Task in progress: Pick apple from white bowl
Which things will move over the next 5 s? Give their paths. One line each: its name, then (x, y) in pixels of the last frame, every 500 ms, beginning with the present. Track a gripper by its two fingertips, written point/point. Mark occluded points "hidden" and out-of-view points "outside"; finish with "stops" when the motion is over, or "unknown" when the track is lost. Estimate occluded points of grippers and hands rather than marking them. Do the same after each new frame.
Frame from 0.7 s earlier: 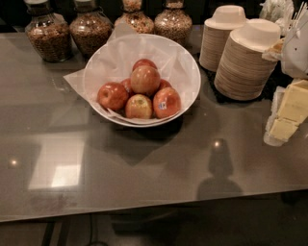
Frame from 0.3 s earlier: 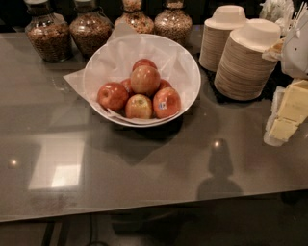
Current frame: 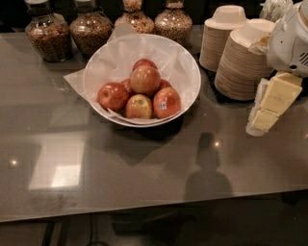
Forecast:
robot gripper with yellow fingers: (254, 132)/(252, 49) (237, 124)/(238, 41) (214, 112)/(220, 35) (188, 100)/(200, 32) (166, 90)/(179, 35) (155, 92)/(168, 39) (145, 95)/(156, 43) (143, 96)/(155, 45) (141, 98)/(152, 49) (139, 99)/(150, 52) (139, 99)/(149, 55)

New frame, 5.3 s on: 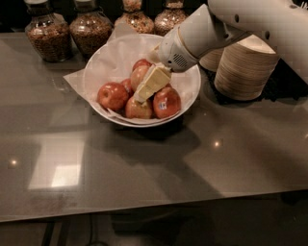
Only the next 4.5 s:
red apple: (145, 80) (145, 80) (145, 80) (145, 80) (144, 80) (144, 80) (144, 76) (147, 68) (156, 57) (162, 60)
robot gripper with yellow fingers: (139, 99)/(149, 56) (140, 101)/(149, 59) (141, 102)/(149, 62) (139, 99)/(148, 65) (139, 94)/(146, 68) (139, 93)/(146, 68) (140, 89)/(147, 63) (144, 80)/(150, 54) (154, 70)/(158, 41) (165, 72)/(163, 40)

